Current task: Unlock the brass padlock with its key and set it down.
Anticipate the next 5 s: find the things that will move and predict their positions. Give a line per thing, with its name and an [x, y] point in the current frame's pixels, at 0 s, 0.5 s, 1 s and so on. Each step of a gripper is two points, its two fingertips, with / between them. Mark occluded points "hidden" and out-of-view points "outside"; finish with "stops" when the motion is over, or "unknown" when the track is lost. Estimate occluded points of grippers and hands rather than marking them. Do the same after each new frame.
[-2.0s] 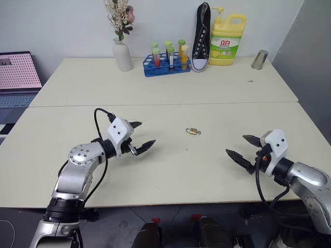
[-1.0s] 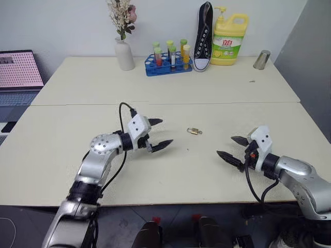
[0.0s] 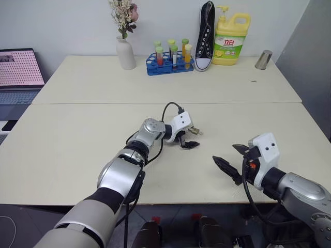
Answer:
brass padlock: [193, 131] [194, 134] [188, 133] [167, 145] [162, 151] [163, 152] [163, 152] [163, 152] [165, 150] [167, 150] [167, 153]
small silver key: [200, 133] [202, 136] [195, 133] [174, 145] [170, 152] [171, 153] [171, 153] [171, 153] [173, 150] [176, 150] [176, 153]
left gripper: [192, 127]/[200, 144] [195, 131]/[199, 137] [189, 132]/[191, 135] [169, 143]/[169, 147] [161, 149]/[163, 164] [161, 147]/[162, 167] [165, 147]/[165, 163] [169, 148]/[168, 160] [171, 147]/[170, 154] [173, 145]/[172, 154] [173, 148]/[171, 156]
right gripper: [232, 145]/[212, 156] [236, 147]/[216, 157] [236, 147]/[216, 158] [219, 150]/[202, 165] [214, 154]/[199, 171] [213, 155]/[199, 173] [213, 155]/[198, 173] [213, 156]/[198, 173] [208, 151]/[195, 170] [193, 145]/[182, 164] [180, 146]/[172, 160]

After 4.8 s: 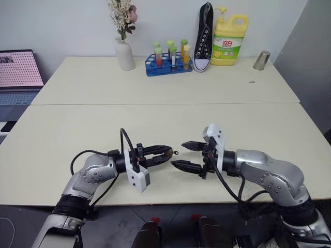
brass padlock: [167, 153] [168, 152] [171, 152] [173, 152] [172, 151] stops
left gripper: [172, 148]/[171, 157] [174, 147]/[172, 156] [176, 148]/[175, 155] [178, 148]/[177, 154] [177, 146]/[176, 153] [176, 146]/[176, 153] [177, 146]/[176, 154] [177, 146]/[176, 154] [177, 146]/[176, 154] [178, 145]/[176, 154] [176, 146]/[176, 159]
right gripper: [181, 145]/[171, 162] [178, 149]/[174, 157] [178, 151]/[176, 155] [179, 152]/[179, 154] [178, 150]/[178, 151] [178, 151]/[177, 152] [179, 148]/[175, 154] [180, 145]/[173, 156] [180, 142]/[171, 157] [175, 146]/[172, 152] [172, 148]/[171, 151]

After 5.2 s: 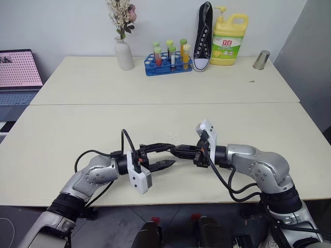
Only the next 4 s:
brass padlock: [171, 150] [176, 148] [175, 151] [175, 152] [175, 152] [175, 152] [173, 161] [172, 157] [173, 157]
small silver key: [180, 151] [186, 149] [185, 152] [184, 153] [184, 153] [184, 155] [183, 164] [180, 159] [181, 159]
left gripper: [175, 146]/[176, 161] [154, 139]/[160, 156] [172, 143]/[172, 145] [171, 150]/[171, 154] [172, 151]/[173, 154] [169, 150]/[170, 152] [154, 160]/[155, 176] [152, 156]/[155, 183] [145, 148]/[153, 171]
right gripper: [171, 148]/[170, 151] [178, 147]/[176, 151] [176, 149]/[174, 153] [176, 150]/[174, 155] [176, 151]/[174, 156] [176, 152]/[174, 157] [175, 161]/[173, 165] [173, 157]/[172, 161] [203, 154]/[198, 177]

